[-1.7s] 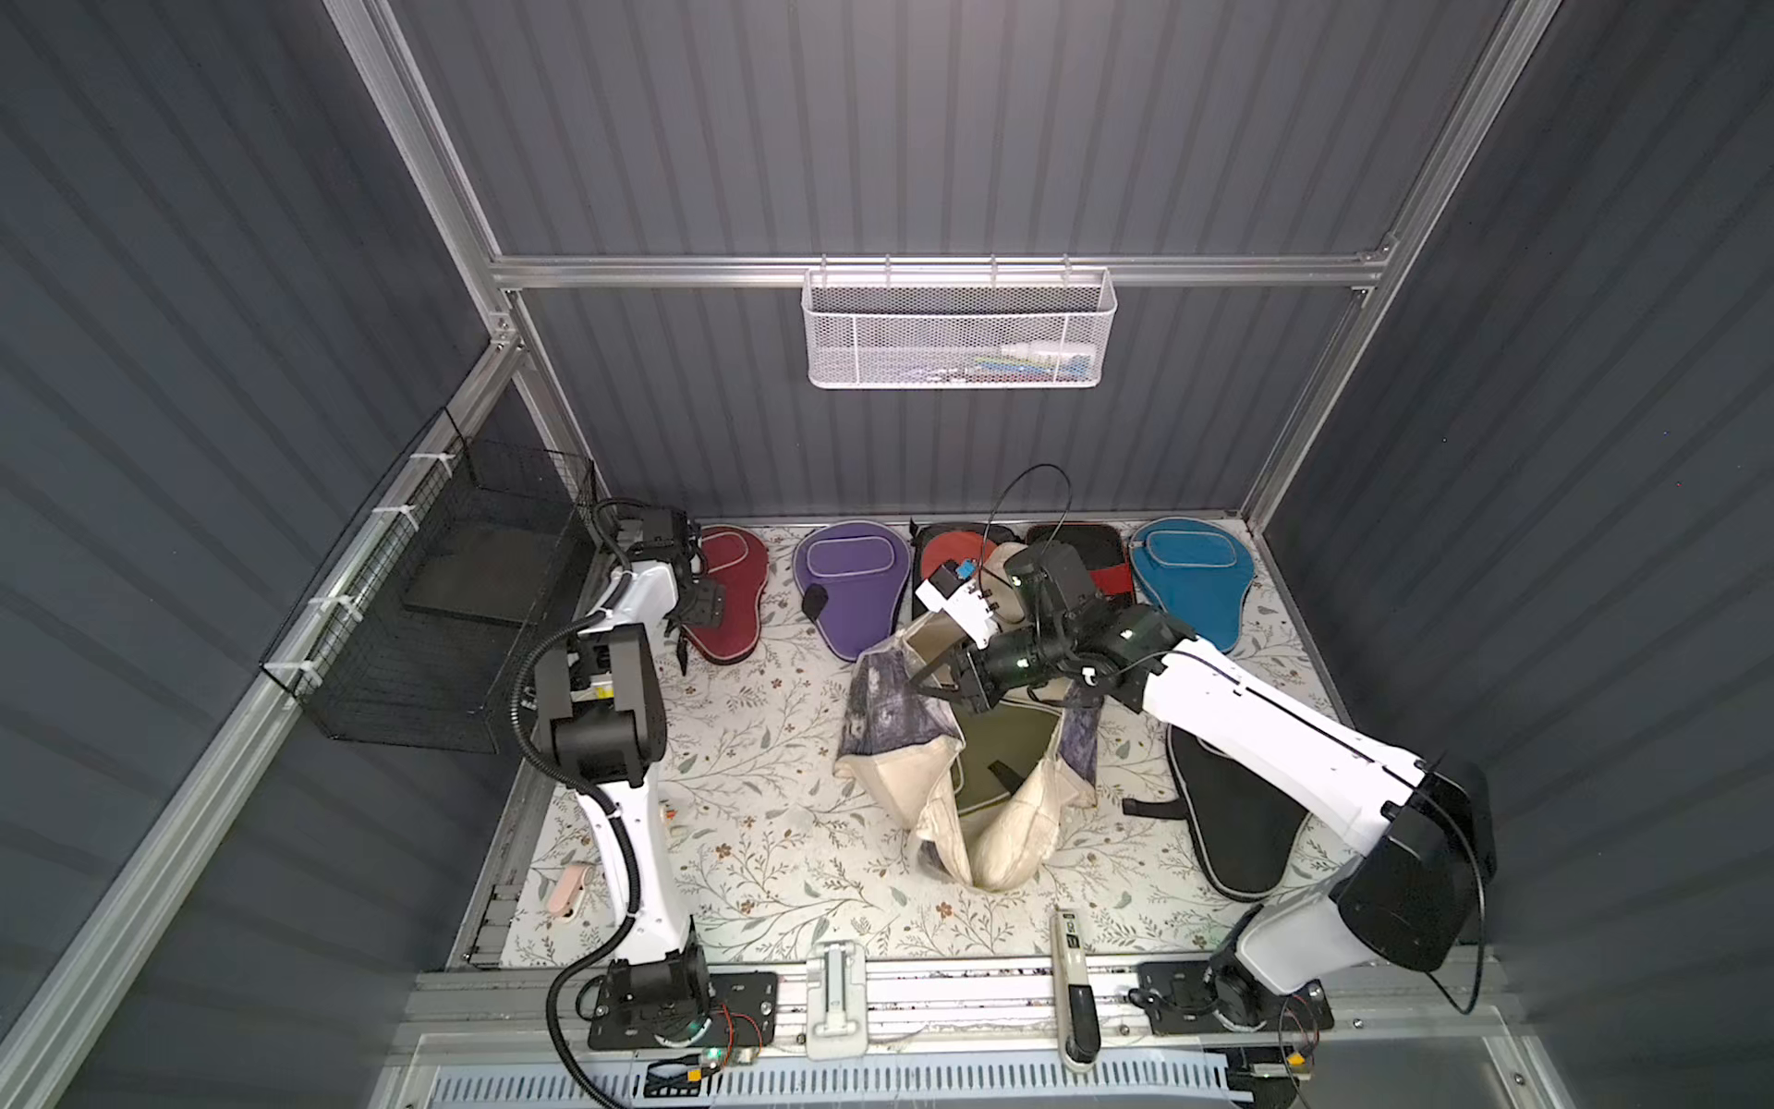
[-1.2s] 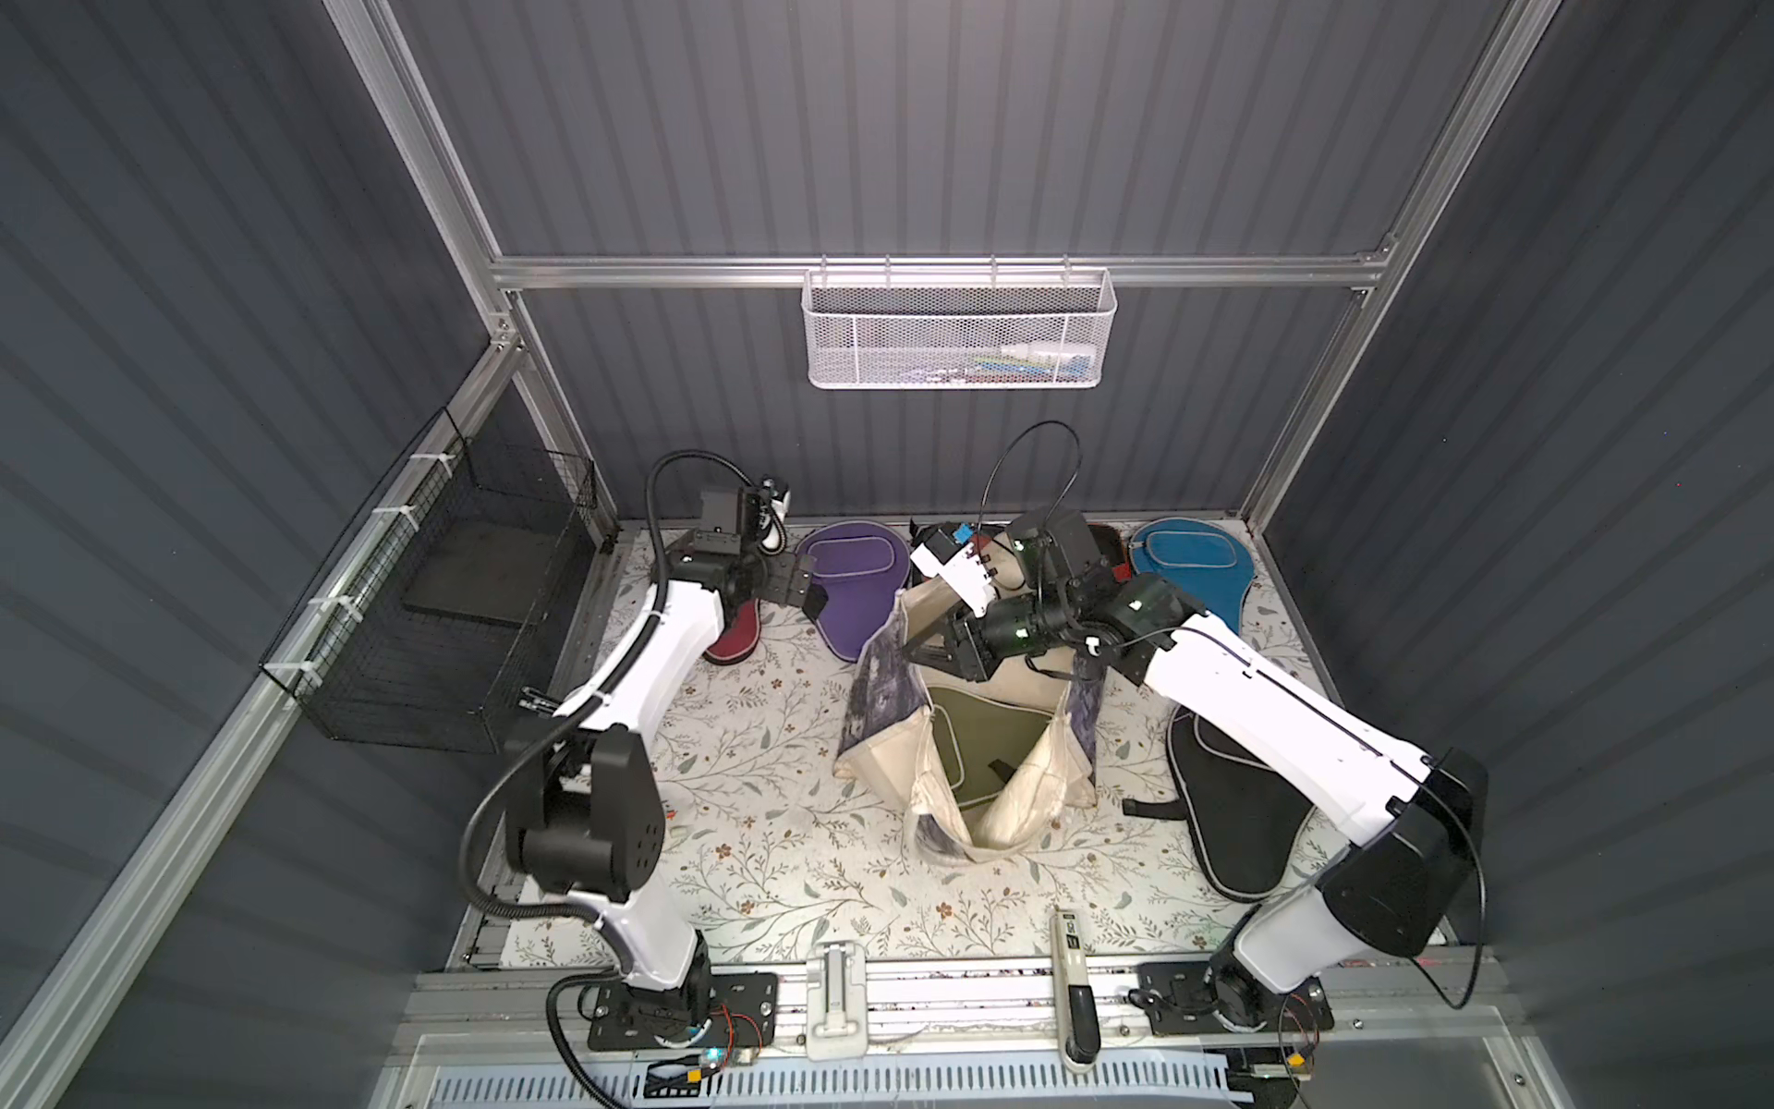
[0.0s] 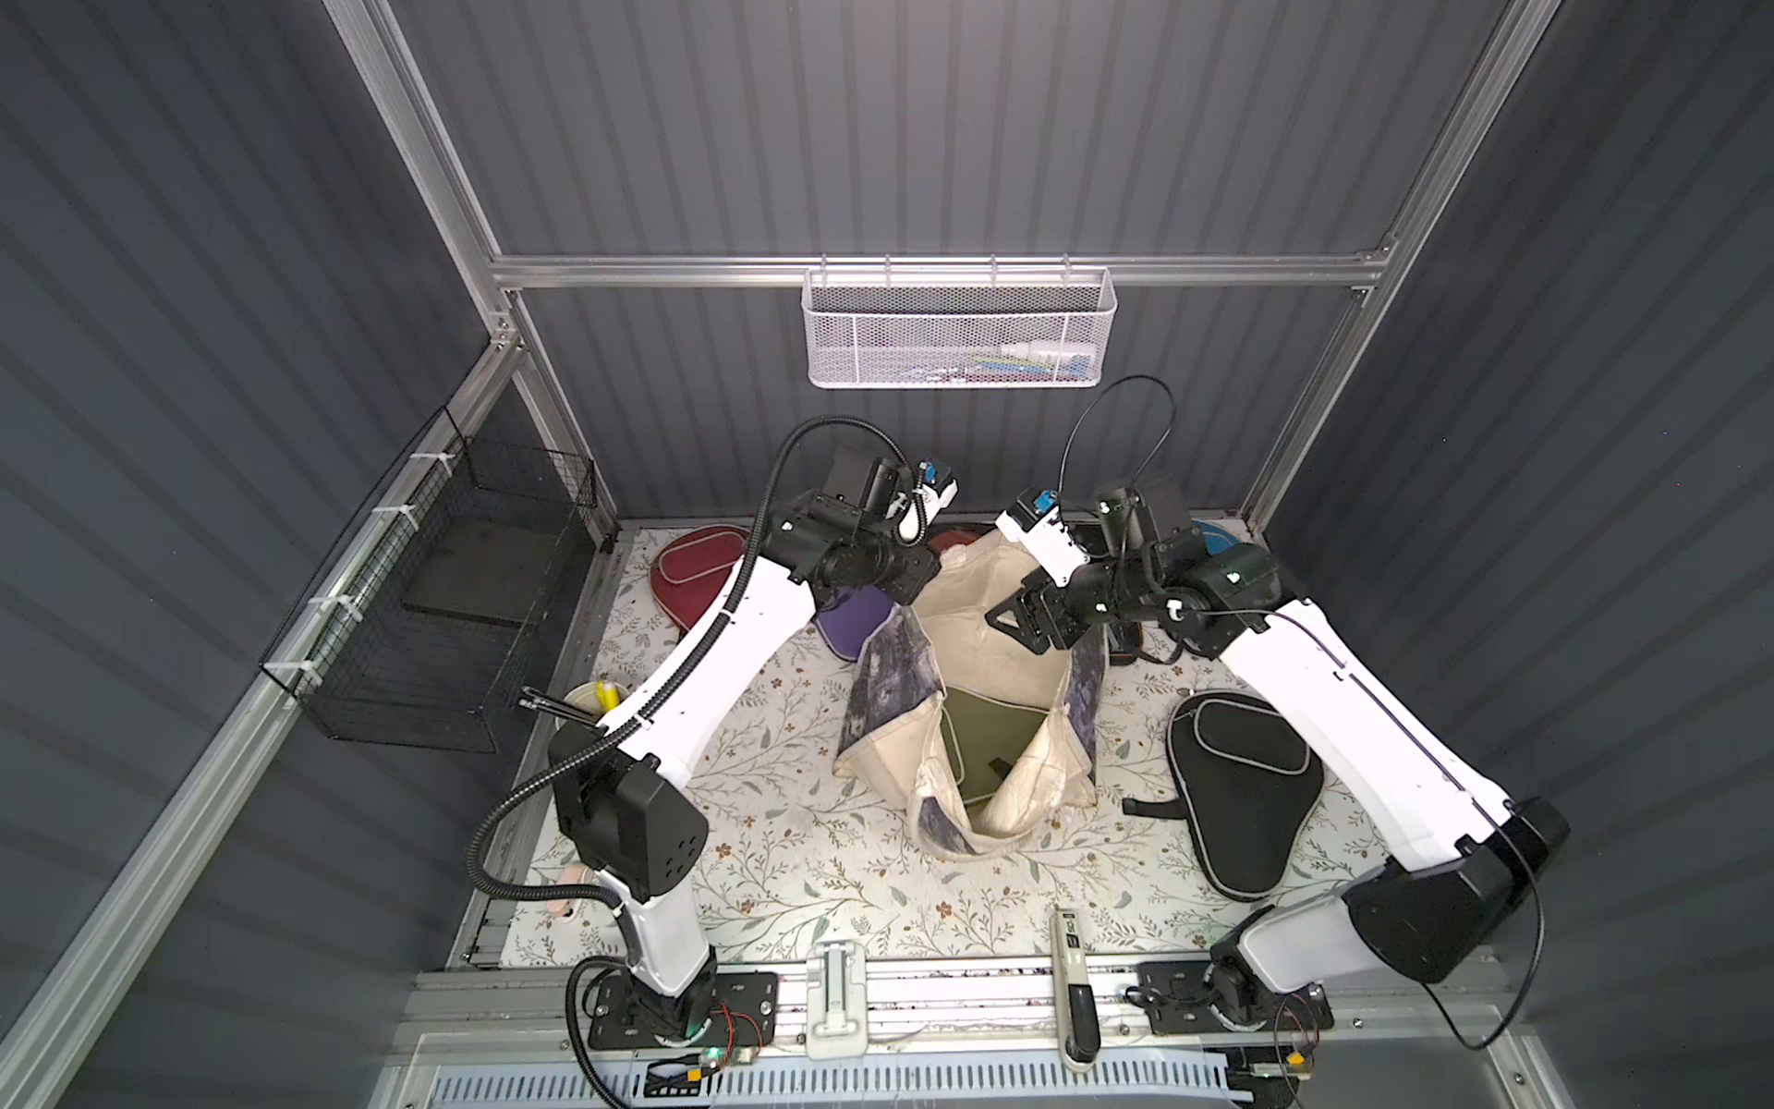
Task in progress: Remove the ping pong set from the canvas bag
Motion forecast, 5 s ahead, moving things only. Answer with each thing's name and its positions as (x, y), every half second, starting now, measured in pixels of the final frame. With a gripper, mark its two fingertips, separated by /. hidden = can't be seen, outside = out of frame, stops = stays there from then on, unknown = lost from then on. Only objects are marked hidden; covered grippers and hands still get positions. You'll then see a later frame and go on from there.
olive green ping pong paddle case: (990, 749) (990, 744) (965, 708) (959, 696) (961, 705) (967, 713) (970, 686) (970, 670) (963, 611) (959, 576) (953, 563)
robot's left gripper: (913, 553)/(936, 569) (919, 563)/(919, 563) (923, 548)/(924, 549) (935, 570)/(935, 570) (940, 591)/(941, 591) (947, 598)/(948, 598) (943, 598)/(944, 599) (879, 561)/(892, 564) (861, 513)/(916, 535) (879, 522)/(924, 547) (924, 556)/(925, 557)
robot's right gripper: (987, 619)/(1020, 587) (939, 669)/(960, 626) (960, 732)/(990, 697) (944, 719)/(971, 704) (922, 724)/(943, 723) (937, 725)/(938, 725) (980, 700)/(980, 700) (1008, 691)/(1008, 691) (1007, 629)/(1007, 629) (999, 597)/(1000, 597) (990, 589)/(990, 589)

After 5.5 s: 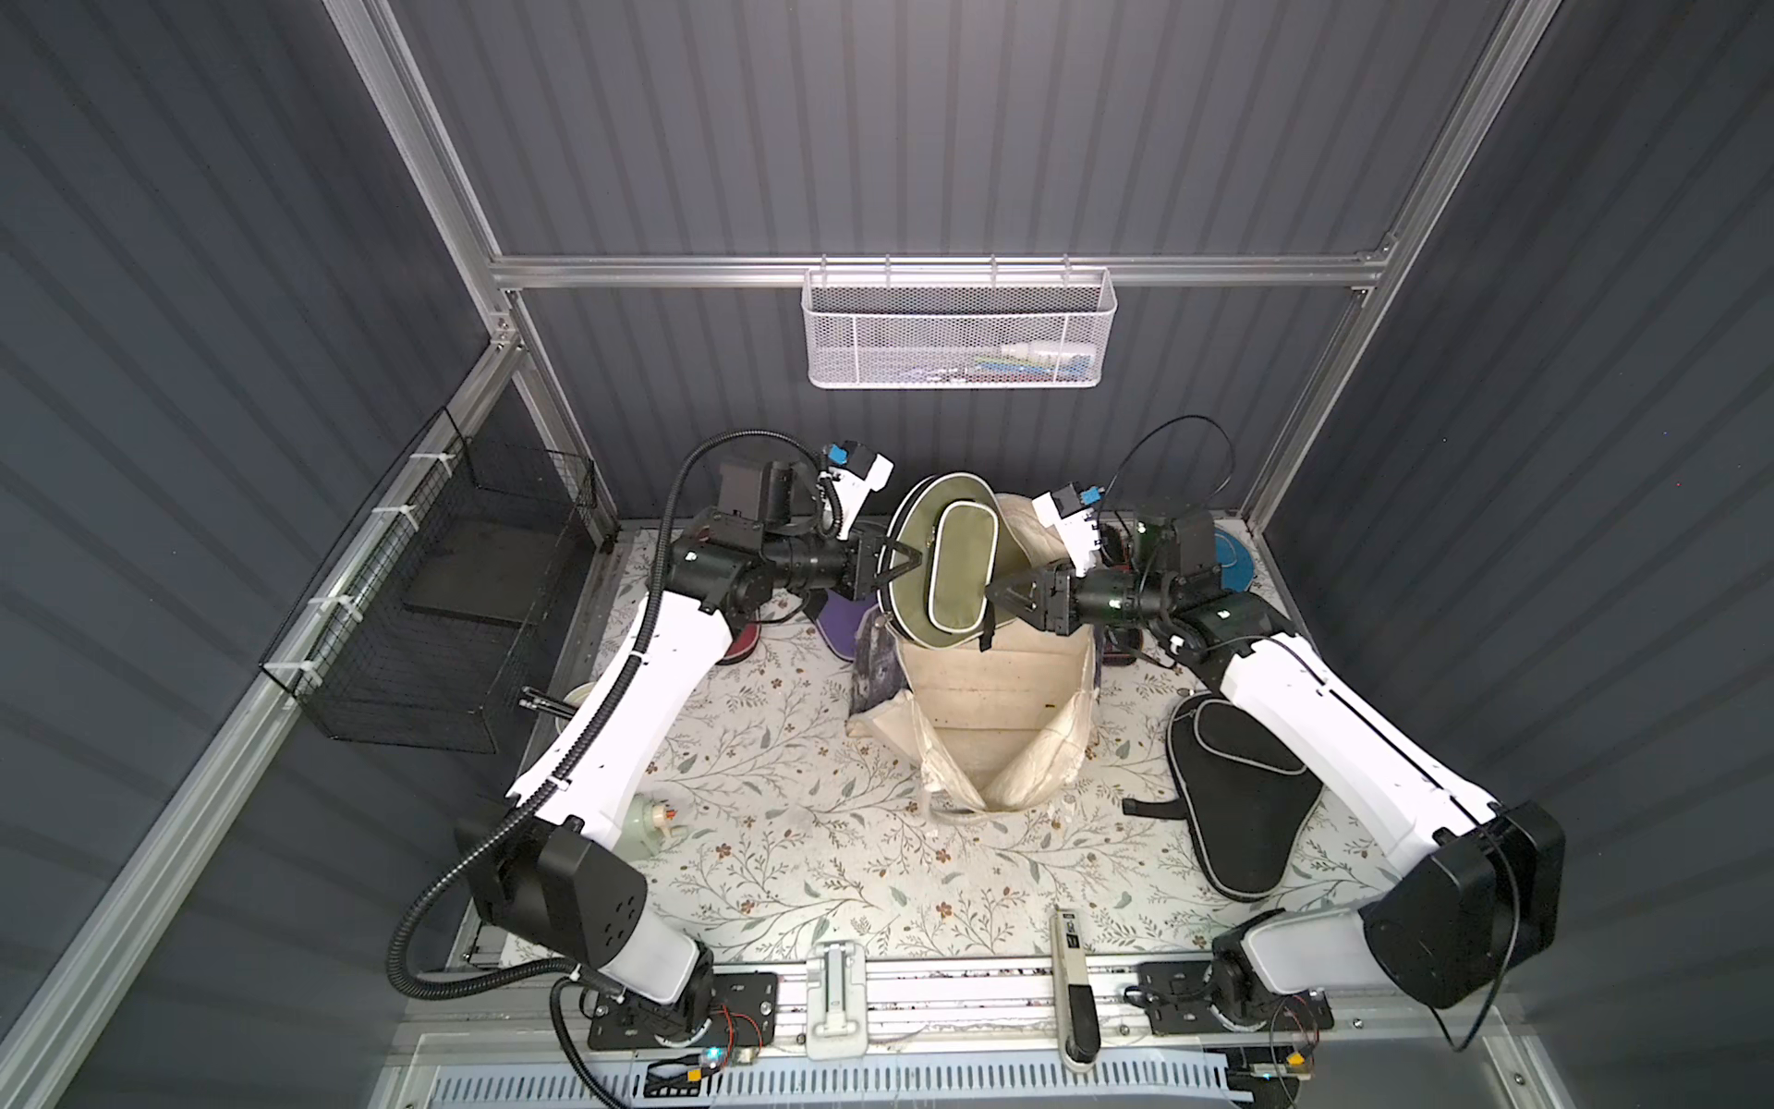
olive green ping pong paddle case: (951, 560) (954, 567) (951, 586) (956, 607) (975, 576) (982, 493) (928, 446) (873, 399) (791, 545) (773, 701) (791, 768)
robot's left gripper: (913, 555)/(916, 556) (904, 547)/(905, 549) (899, 584)/(900, 587) (903, 594)/(904, 597) (793, 512)/(859, 558) (891, 564)/(939, 589) (927, 534)/(948, 550) (862, 470)/(866, 472) (762, 603)/(766, 603) (760, 751)/(763, 750) (781, 792)/(784, 791)
robot's right gripper: (987, 592)/(996, 587) (1023, 588)/(1051, 562) (1021, 596)/(1048, 566) (1013, 606)/(1019, 592) (1042, 579)/(1043, 578) (1046, 519)/(1046, 519) (1022, 516)/(1022, 516) (1024, 557)/(1051, 544) (1019, 616)/(1054, 602) stops

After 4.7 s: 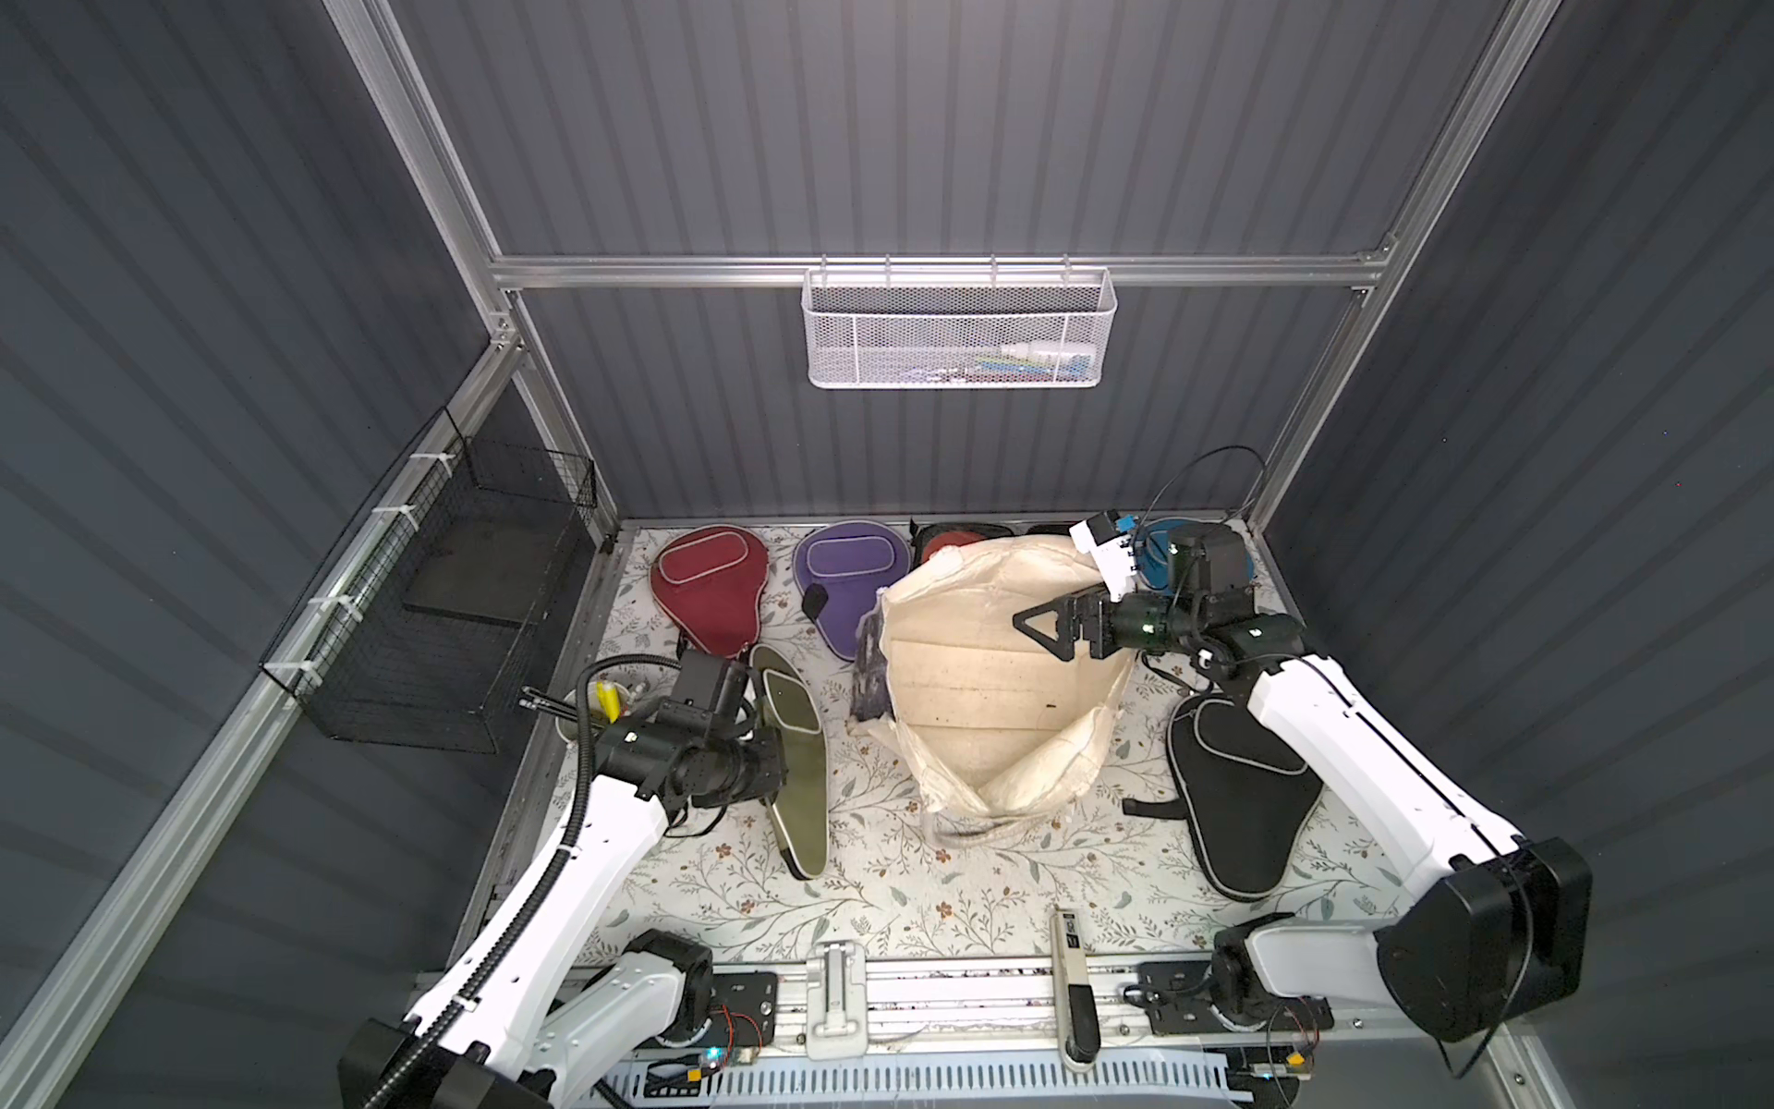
cream canvas tote bag: (995, 682) (995, 682) (995, 682) (1002, 690) (1012, 693) (1017, 674) (1030, 708) (1041, 737) (1039, 733) (1028, 726) (1020, 722)
olive green ping pong paddle case: (787, 757) (795, 777) (802, 797) stops
robot's left gripper: (774, 771)/(777, 770) (761, 805)/(796, 793) (731, 799)/(788, 779) (777, 673)/(853, 671) (865, 671)/(938, 695) (889, 692)/(890, 692) (910, 707)/(912, 708) (928, 747)/(930, 748) (934, 751)/(936, 752) (882, 762)/(916, 774) (751, 580)/(840, 597)
robot's right gripper: (1017, 620)/(1052, 604) (1016, 620)/(1052, 604) (1018, 620)/(1053, 604) (1044, 624)/(1084, 603) (1131, 668)/(1197, 658) (1115, 688)/(1118, 688) (1162, 715)/(1164, 715) (1164, 741)/(1166, 741) (1167, 729)/(1169, 729) (1140, 721)/(1172, 723) (1222, 591)/(1303, 606)

